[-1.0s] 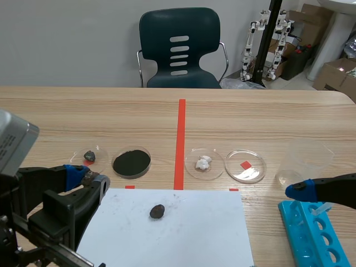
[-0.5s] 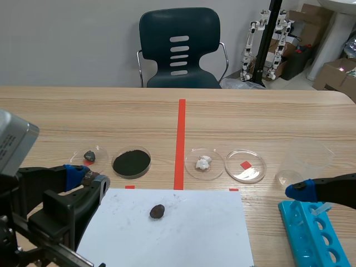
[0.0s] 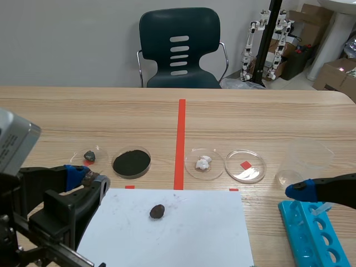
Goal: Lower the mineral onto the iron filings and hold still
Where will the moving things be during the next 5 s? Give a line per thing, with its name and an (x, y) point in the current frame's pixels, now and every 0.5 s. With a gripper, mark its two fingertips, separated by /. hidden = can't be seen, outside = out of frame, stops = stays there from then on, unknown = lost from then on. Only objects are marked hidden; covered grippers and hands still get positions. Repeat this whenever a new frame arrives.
brown mineral rock: (91, 179) hidden hidden hidden hidden hidden hidden hidden hidden (141, 196) (141, 201)
robot's left gripper: (87, 175)/(99, 180) (97, 190)/(107, 193) (122, 148)/(131, 149) (138, 148)/(145, 148) (129, 156)/(136, 155) (129, 156)/(136, 156) (128, 156)/(136, 156) (122, 122)/(130, 123) (134, 128)/(145, 133) (137, 199)/(148, 208) (137, 194)/(148, 203)

